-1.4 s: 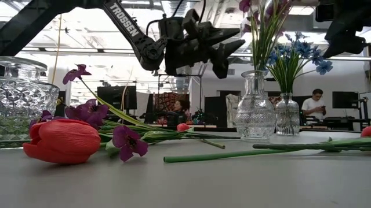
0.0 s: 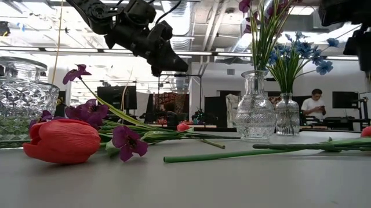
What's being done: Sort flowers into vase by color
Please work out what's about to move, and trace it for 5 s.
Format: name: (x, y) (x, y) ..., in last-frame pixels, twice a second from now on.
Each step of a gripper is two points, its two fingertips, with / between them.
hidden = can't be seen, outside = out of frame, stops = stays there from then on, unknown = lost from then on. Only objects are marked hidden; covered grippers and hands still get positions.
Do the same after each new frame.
purple flower bunch with grassy leaves: (330, 147) (331, 147) (332, 147) (333, 147) (336, 149) (343, 132) (339, 69) (315, 27) (293, 12) (270, 12) (259, 13)
red tulip with green stem: (304, 147) (304, 147) (304, 147) (303, 147) (302, 146) (297, 142) stops
robot's left gripper: (187, 69)/(187, 68) (187, 70)/(187, 68) (185, 73)/(186, 70) (184, 75)/(186, 71) (184, 75)/(186, 71) (187, 69)/(188, 64) (200, 43)/(198, 36) (208, 14)/(205, 7) outside outside outside
robot's right gripper: outside/(368, 69) outside outside outside outside outside outside outside/(359, 0) outside outside outside

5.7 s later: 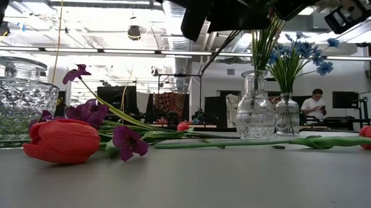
purple flower bunch with grassy leaves: (254, 14) (251, 16) (249, 18) (233, 18) (230, 15) (231, 11) (233, 10) (237, 14) (240, 19) (243, 35) (242, 41)
robot's left gripper: (266, 15)/(268, 24) (266, 20)/(266, 20) (266, 19)/(266, 20) (255, 20)/(256, 20) outside outside outside (251, 12)/(252, 11) (253, 21)/(253, 20) (250, 38)/(257, 30) (231, 46)/(237, 40)
robot's right gripper: outside outside outside outside outside outside/(358, 13) (364, 20)/(350, 39) (364, 34)/(350, 51) (364, 43)/(350, 58) (363, 31)/(349, 49) (363, 31)/(349, 49)

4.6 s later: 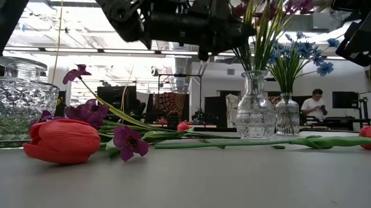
red tulip with green stem: (297, 142) (297, 142) (297, 142) (297, 142) (297, 142) (297, 142) (297, 142) (297, 142) (297, 142) (297, 139) (292, 119)
robot's left gripper: (247, 41)/(254, 33) (226, 47)/(232, 42) (212, 52)/(216, 45) (215, 42)/(218, 31) (251, 73)/(262, 62) (283, 113)/(301, 115) (282, 123)/(300, 126) (269, 135)/(285, 140) (272, 152)/(282, 157) (287, 145)/(287, 145) (283, 119)/(283, 119)

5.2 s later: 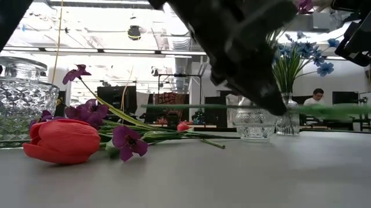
red tulip with green stem: (290, 109) (266, 55) (194, 13) (96, 19) (78, 27) (76, 25) (54, 33) (34, 43) (35, 53) (36, 56) (37, 56)
robot's left gripper: (280, 110)/(280, 110) (266, 47)/(266, 47) (186, 20)/(186, 20) outside (131, 7)/(131, 7) (105, 11)/(105, 11) (81, 8)/(81, 8) (77, 6)/(77, 6) (77, 6)/(77, 5) (77, 7)/outside outside
robot's right gripper: (362, 31)/(348, 49) (363, 31)/(348, 49) (363, 32)/(348, 50) (360, 32)/(346, 50) (353, 33)/(341, 50) (353, 33)/(341, 50) (351, 33)/(339, 50) (348, 34)/(337, 50) (348, 34)/(337, 50) (348, 33)/(337, 50) (342, 0)/(328, 22)

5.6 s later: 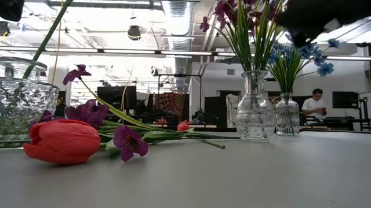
purple flower bunch with grassy leaves: (119, 124) (119, 124) (119, 124) (119, 125) (120, 125) (119, 125) (117, 123) (114, 121) (110, 119) (106, 116) (109, 107)
red tulip with green stem: (84, 142) (84, 142) (84, 142) (84, 142) (84, 142) (85, 142) (85, 142) (86, 142) (79, 144) (65, 150) (61, 151)
robot's right gripper: (286, 9)/(273, 23) (224, 45)/(219, 50) (186, 85)/(186, 81) (174, 123)/(174, 114) (180, 133)/(179, 124) (181, 136)/(179, 128) (179, 133)/(179, 130) (179, 132)/(179, 131) (181, 132)/(181, 131) (185, 134)/(184, 132) (172, 109)/(172, 108)

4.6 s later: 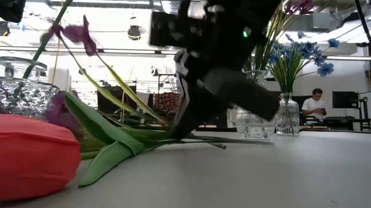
purple flower bunch with grassy leaves: (106, 114) (109, 105) (129, 91) (173, 68) (216, 48) (259, 30) (293, 16) hidden hidden (257, 9) (253, 20)
robot's right gripper: (182, 129)/(181, 128) (177, 109)/(177, 108) (210, 95)/(210, 94) (253, 67)/(252, 67) (280, 5)/(279, 5) outside outside outside outside outside outside

